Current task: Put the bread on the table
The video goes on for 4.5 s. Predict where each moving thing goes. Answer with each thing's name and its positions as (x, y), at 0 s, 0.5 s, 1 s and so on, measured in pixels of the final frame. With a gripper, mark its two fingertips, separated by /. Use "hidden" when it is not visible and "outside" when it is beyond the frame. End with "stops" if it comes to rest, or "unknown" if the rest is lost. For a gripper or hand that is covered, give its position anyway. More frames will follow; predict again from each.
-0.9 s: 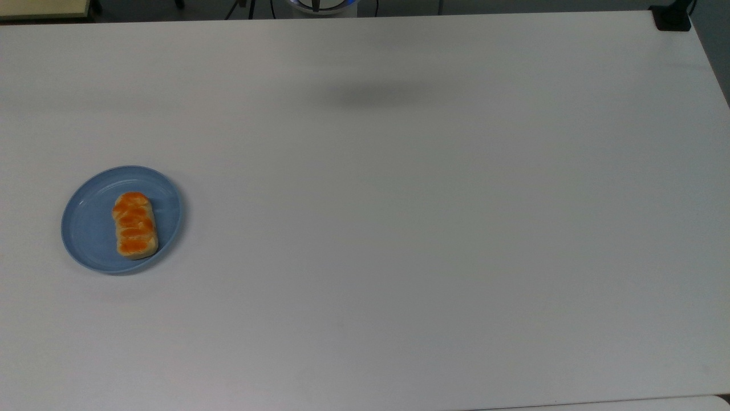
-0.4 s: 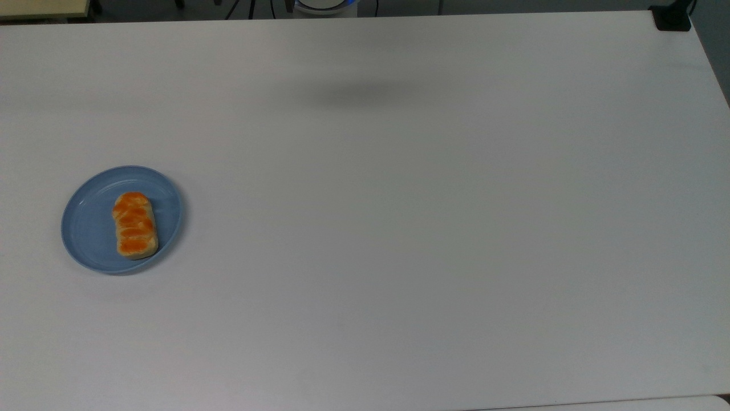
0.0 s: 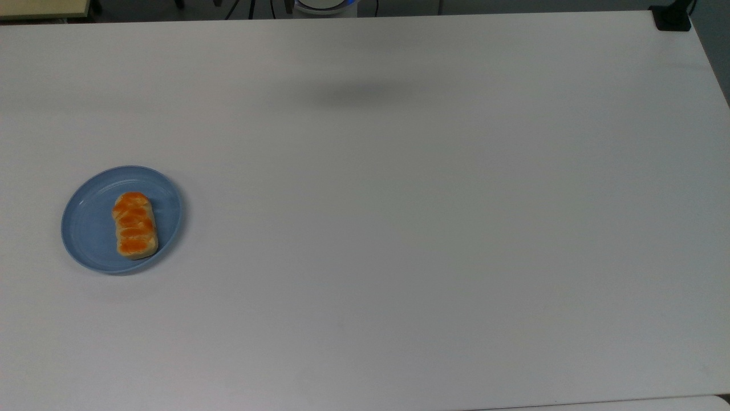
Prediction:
golden bread loaf: (135, 225) (135, 225) (135, 225) (135, 225) (135, 225) (131, 229) (152, 234) (229, 230) (285, 229) (301, 227)
gripper: (221, 2)/(286, 8) (221, 14)/(286, 19) (187, 86)/(250, 88) (122, 153)/(182, 152) (110, 192)/(165, 194) (101, 214)/(152, 219) (126, 227)/(148, 231) (182, 221)/(205, 221) (277, 219)/(308, 220) (277, 216)/(329, 217)

